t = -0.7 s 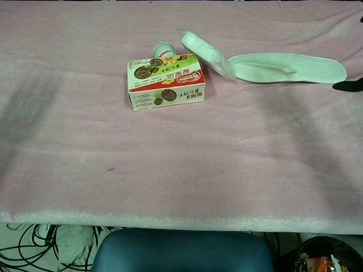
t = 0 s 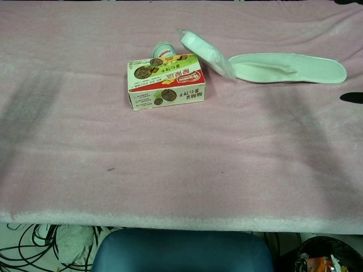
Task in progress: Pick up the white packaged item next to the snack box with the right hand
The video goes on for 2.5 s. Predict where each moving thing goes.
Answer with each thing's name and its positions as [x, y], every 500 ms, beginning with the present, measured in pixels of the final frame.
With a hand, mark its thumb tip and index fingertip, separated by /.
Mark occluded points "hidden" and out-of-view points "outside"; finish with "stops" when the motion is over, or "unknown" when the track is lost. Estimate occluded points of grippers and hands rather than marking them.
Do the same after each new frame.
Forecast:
white plastic-wrapped packet: [207, 54] [207, 54] [207, 54] [210, 52] [213, 36] [212, 15]
right robot hand: [341, 97]/[335, 1] [278, 75]/[280, 0] [223, 62]/[228, 3] [205, 62]/[206, 17] [209, 46]/[215, 20] [207, 23]/[217, 0]

